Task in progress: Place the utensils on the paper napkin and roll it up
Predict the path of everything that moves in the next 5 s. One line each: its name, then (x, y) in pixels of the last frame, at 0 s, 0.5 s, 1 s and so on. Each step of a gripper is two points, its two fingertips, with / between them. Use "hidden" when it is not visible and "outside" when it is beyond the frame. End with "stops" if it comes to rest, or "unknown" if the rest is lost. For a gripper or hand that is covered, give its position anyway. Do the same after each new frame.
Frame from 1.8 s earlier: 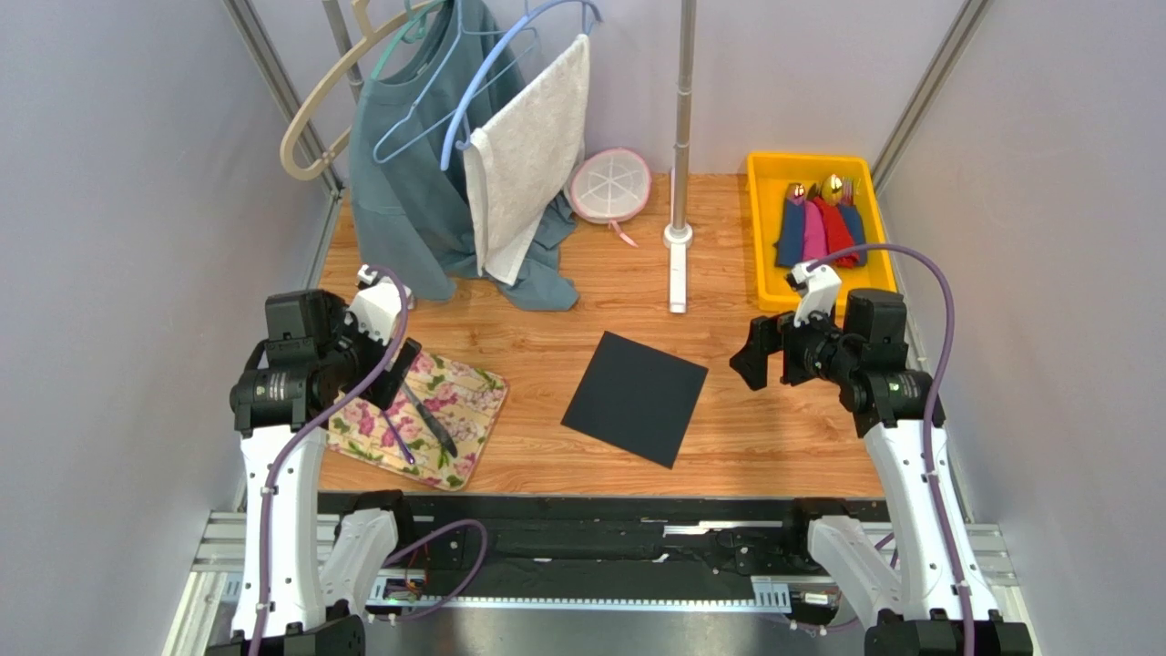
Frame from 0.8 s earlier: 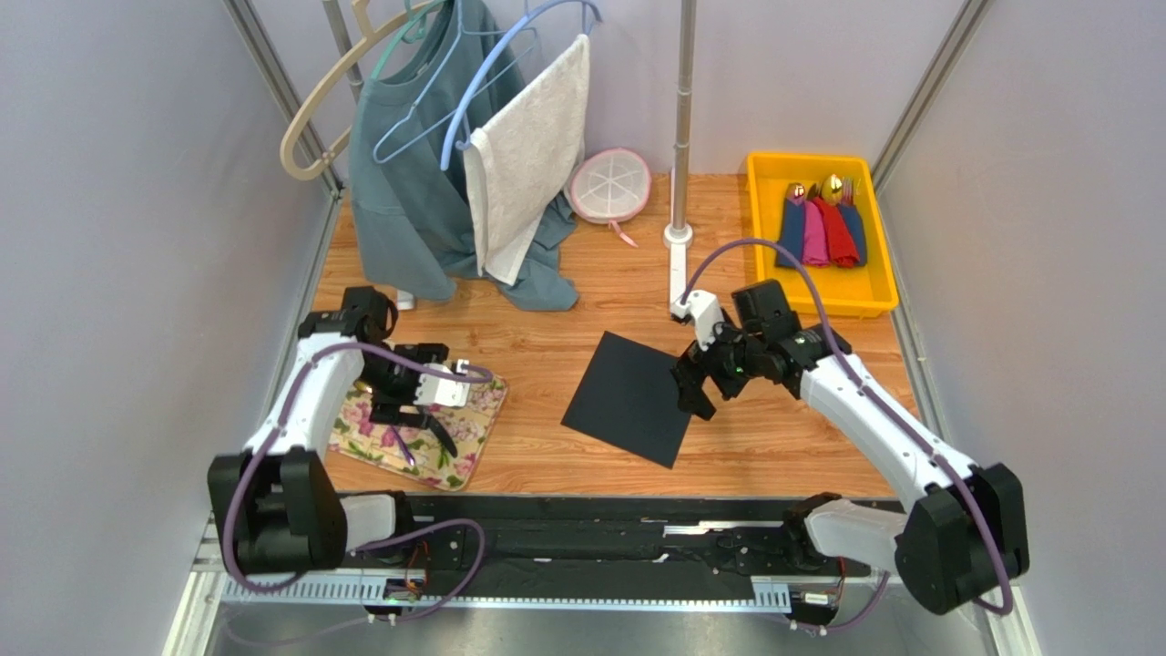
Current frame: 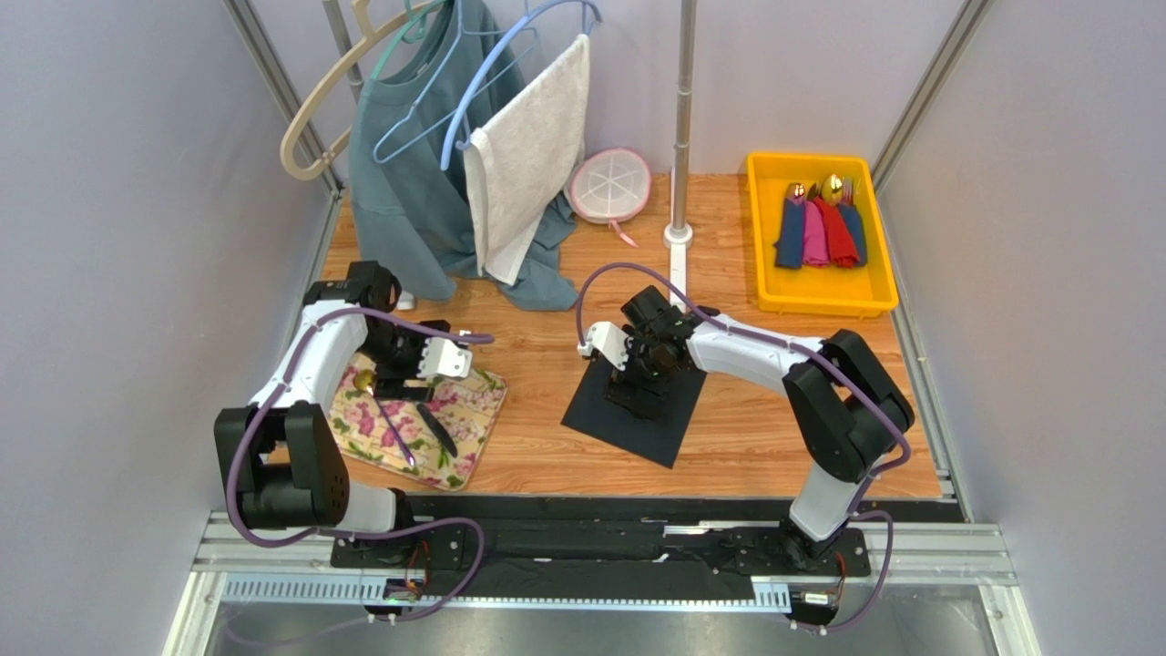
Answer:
silver table knife: (426, 415) (426, 415) (426, 415) (426, 415) (437, 406) (443, 394) (478, 363) (552, 343) (616, 349) (639, 351) (647, 354)
robot's left gripper: (427, 361)/(416, 402) (431, 354)/(425, 395) (424, 371)/(409, 404) (413, 391)/(401, 410) (410, 393)/(407, 398) (418, 391)/(418, 391) (439, 357)/(439, 357) (537, 353)/(537, 353) (610, 366)/(610, 366) (650, 353)/(650, 353) (653, 365)/(653, 365)
robot's right gripper: (638, 416)/(649, 374) (634, 402)/(667, 373) (616, 359)/(656, 333) (651, 340)/(694, 323) (654, 341)/(695, 325) (657, 340)/(699, 326) (662, 334)/(703, 325) (709, 305)/(749, 313) (732, 306)/(771, 320) (737, 312)/(773, 329) (736, 312)/(772, 331)

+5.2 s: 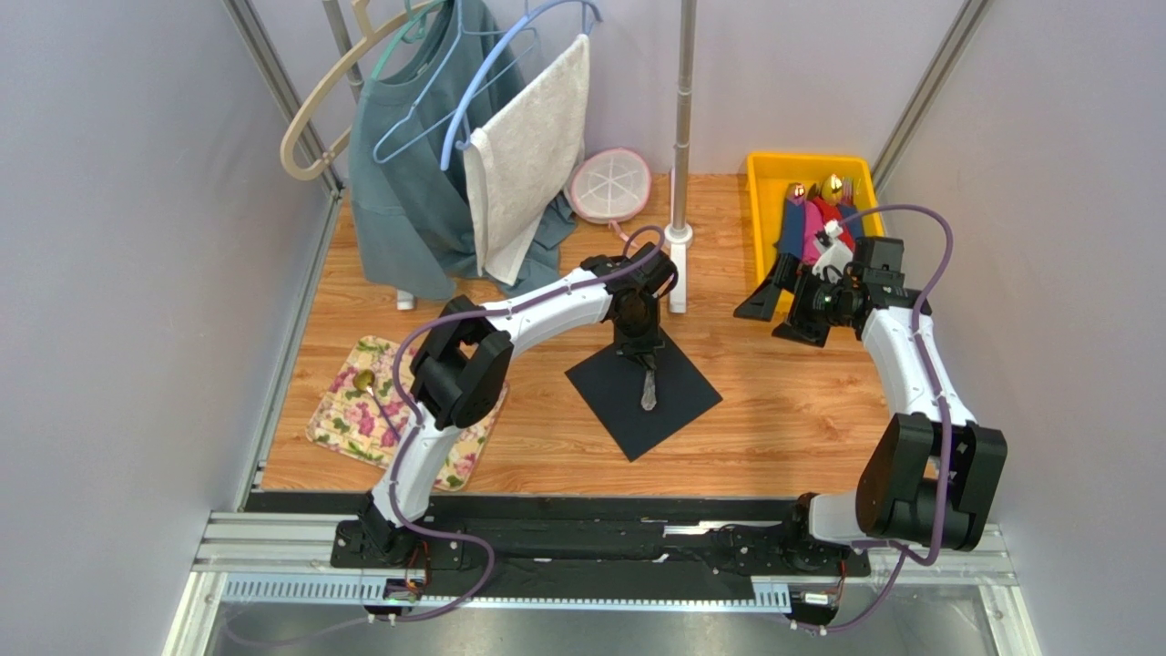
iridescent purple spoon: (384, 415) (384, 415) (384, 415) (384, 415) (384, 415) (384, 415) (385, 415) (386, 414) (400, 393) (562, 341) (601, 295)
robot's left gripper: (654, 365)/(654, 365) (652, 372)/(652, 372) (650, 374)/(654, 374) (638, 358)/(657, 357) (560, 318)/(576, 335) (413, 389)/(422, 410) (390, 394)/(385, 417) (387, 404)/(382, 421) (407, 389)/(407, 389) (562, 334)/(562, 334) (614, 306)/(614, 306)
robot's right gripper: (737, 313)/(772, 331) (737, 313)/(772, 332) (739, 312)/(774, 331) (738, 312)/(772, 331) (732, 310)/(764, 327) (725, 313)/(757, 329) (723, 315)/(753, 332) (722, 317)/(752, 335) (708, 316)/(735, 332) (639, 335)/(653, 345) (615, 352)/(621, 353)

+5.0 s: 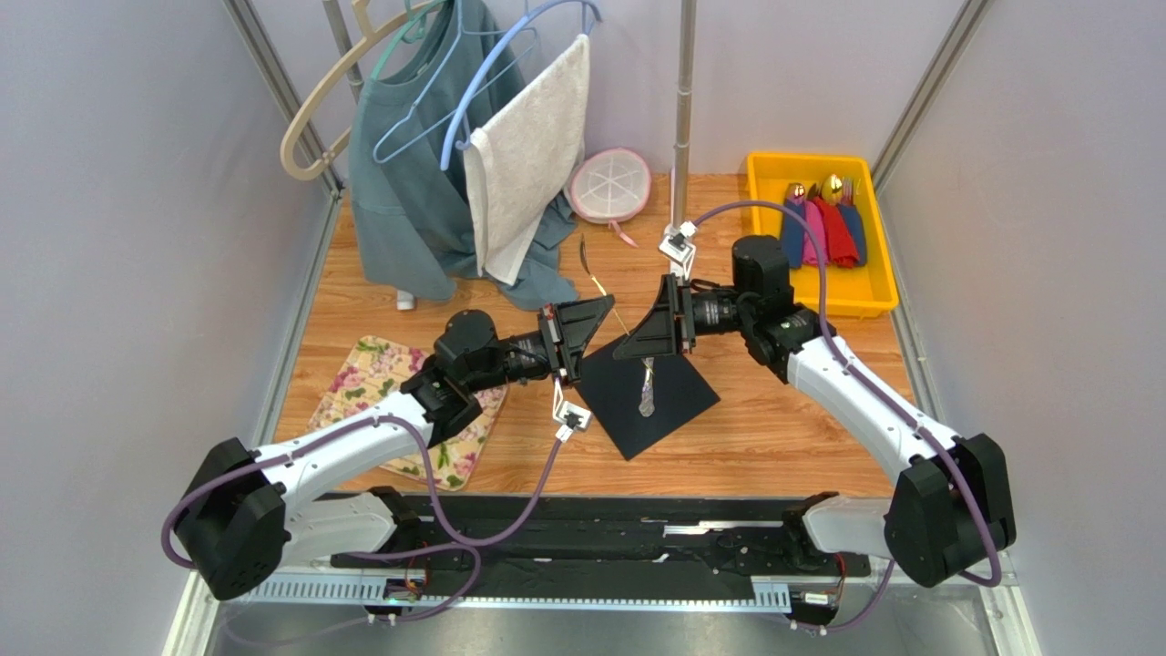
iridescent purple spoon: (603, 292) (617, 280) (678, 237) (687, 228) (681, 232) (680, 237) (679, 239) (674, 248) (644, 315) (634, 339) (632, 345)
robot's left gripper: (614, 303)/(614, 303) (602, 285)/(600, 298) (550, 183)/(563, 193) (644, 271)/(651, 272) (679, 246)/(687, 245) (677, 246)/(690, 244) (666, 254)/(679, 252) (642, 260)/(662, 256) (526, 294)/(551, 294) (518, 297)/(543, 298) (516, 295)/(541, 296)
robot's right gripper: (614, 352)/(619, 353) (623, 339)/(624, 339) (661, 289)/(662, 289) (672, 286)/(674, 286) (666, 293)/(668, 293) (667, 300)/(668, 300) (667, 300)/(669, 300) (663, 307)/(665, 307) (638, 362)/(639, 362) (635, 385)/(636, 385) (635, 384)/(637, 384)

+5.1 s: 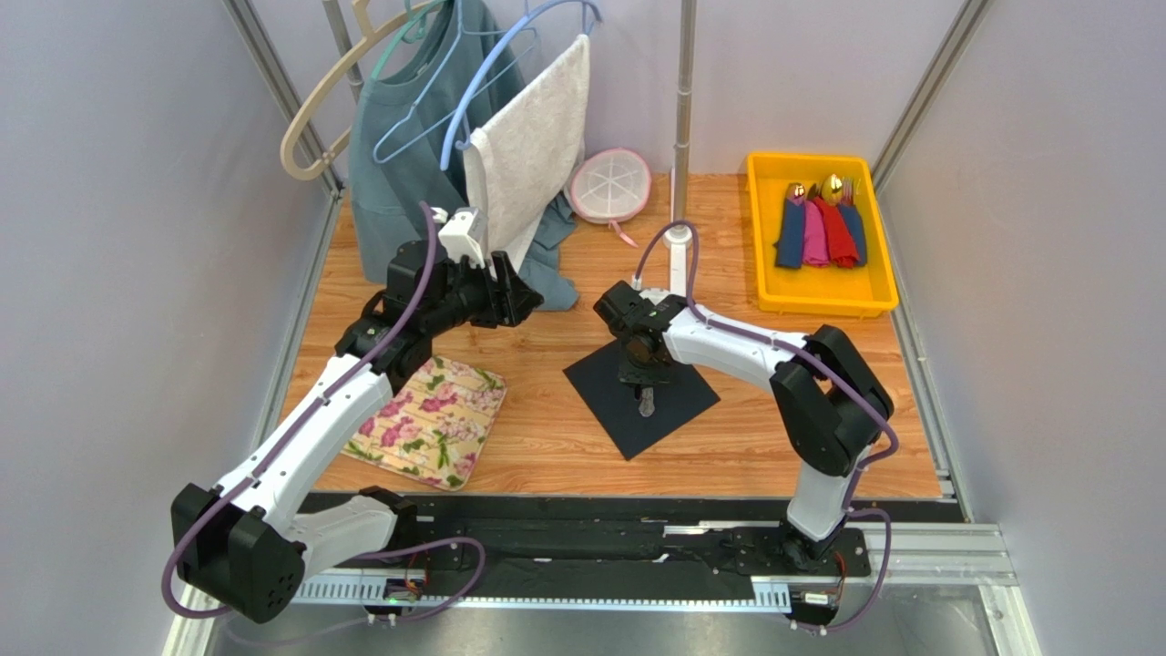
robot's left gripper: (516, 295)/(541, 296) (515, 295)/(541, 296) (536, 310)/(550, 314) (607, 352)/(607, 352) (583, 379)/(583, 379) (566, 393)/(566, 393) (592, 339)/(592, 339) (596, 335)/(599, 336) (606, 339)/(612, 341) (603, 341)/(614, 344) (605, 338)/(621, 343)
robot's right gripper: (636, 385)/(637, 385) (630, 380)/(643, 381) (633, 344)/(646, 344) (668, 377)/(672, 376) (662, 381)/(666, 380) (658, 370)/(662, 369) stops

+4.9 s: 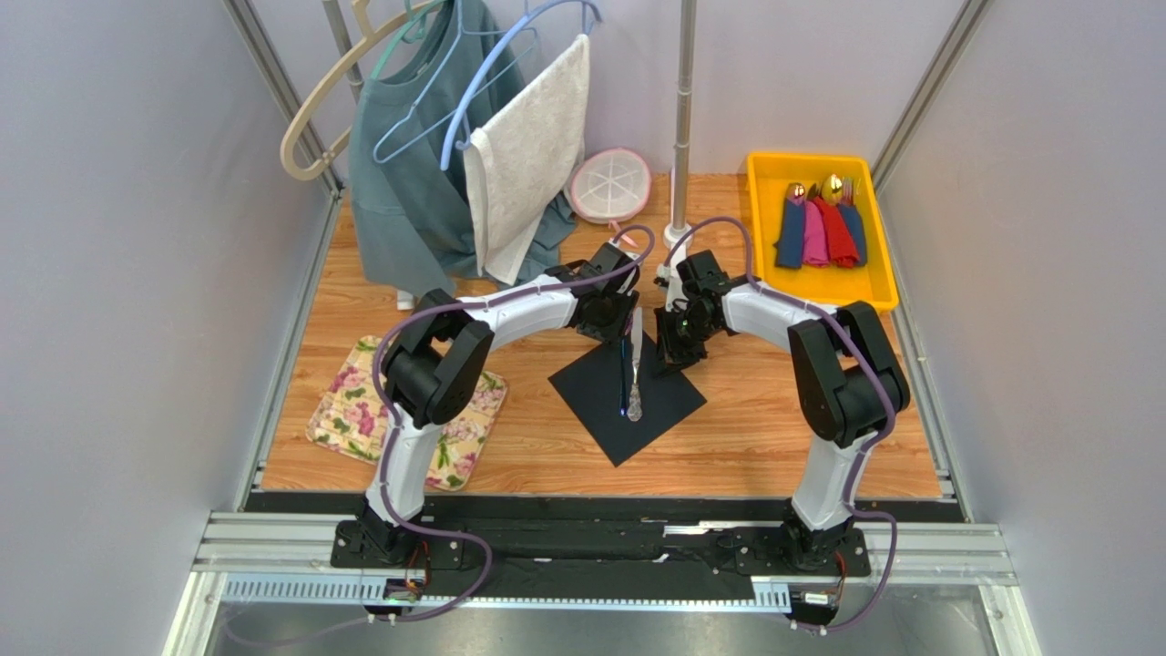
robot's left gripper: (605, 338)/(620, 343) (601, 337)/(624, 344) (585, 324)/(609, 342) (610, 406)/(610, 431) (588, 376)/(596, 395) (559, 348)/(572, 361) (554, 346)/(568, 359) (570, 359)/(579, 376) (614, 430)/(610, 449) (623, 453)/(616, 469) (625, 454)/(624, 456)
robot's right gripper: (655, 374)/(655, 374) (654, 373)/(654, 373) (648, 362)/(649, 362) (651, 377)/(651, 377) (651, 396)/(652, 396) (645, 400)/(652, 399) (639, 400)/(651, 397) (636, 397)/(649, 393) (657, 355)/(674, 354) stops

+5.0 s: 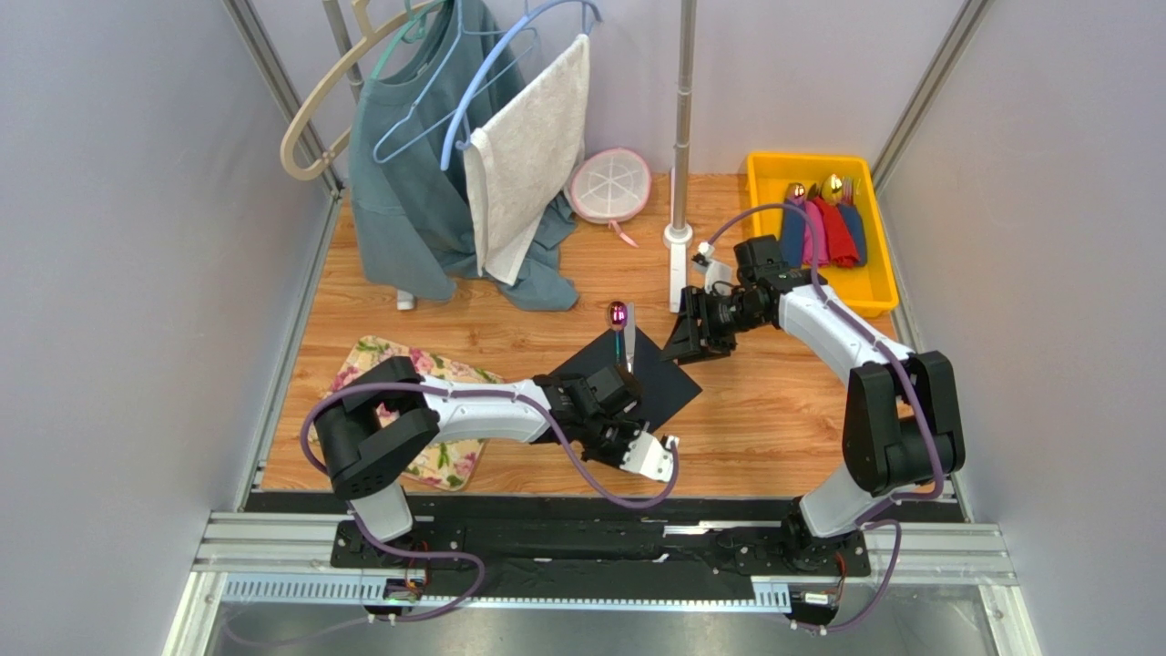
robot's left gripper: (625, 454)/(624, 456) (626, 454)/(626, 454) (631, 420)/(631, 420) (628, 396)/(628, 396) (631, 387)/(631, 387) (629, 385)/(629, 385) (597, 333)/(614, 376) (578, 351)/(598, 378) (607, 408)/(615, 407) (620, 412)/(625, 411) (606, 415)/(614, 412)
robot's right gripper: (662, 358)/(677, 361) (661, 360)/(675, 363) (661, 366)/(674, 369) (663, 380)/(667, 382) (651, 396)/(651, 396) (644, 413)/(644, 413) stops

